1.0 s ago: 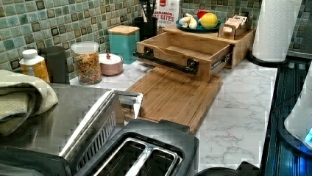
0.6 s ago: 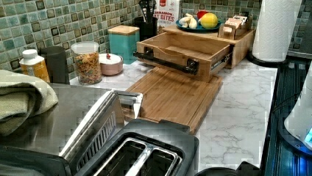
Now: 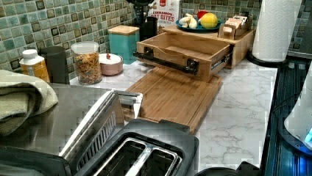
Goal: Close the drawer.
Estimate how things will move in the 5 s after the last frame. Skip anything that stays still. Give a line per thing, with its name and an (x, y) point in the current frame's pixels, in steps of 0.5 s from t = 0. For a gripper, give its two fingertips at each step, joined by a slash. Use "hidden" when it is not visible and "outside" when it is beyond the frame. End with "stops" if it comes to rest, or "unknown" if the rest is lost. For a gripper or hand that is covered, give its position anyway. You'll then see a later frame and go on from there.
wooden drawer with black handle: (184, 53) (184, 53) (184, 53) (184, 53) (184, 53) (184, 53) (184, 53) (187, 51) (193, 49) (201, 44) (205, 41)
black robot gripper: (139, 26)/(141, 25) (151, 46)/(153, 46) (153, 56)/(155, 55) (155, 66)/(157, 65) (155, 70)/(158, 69) (155, 72)/(158, 72) (155, 68)/(157, 68) (159, 66)/(162, 66) (166, 62)/(169, 61) (177, 56)/(179, 55) (183, 53)/(185, 52)

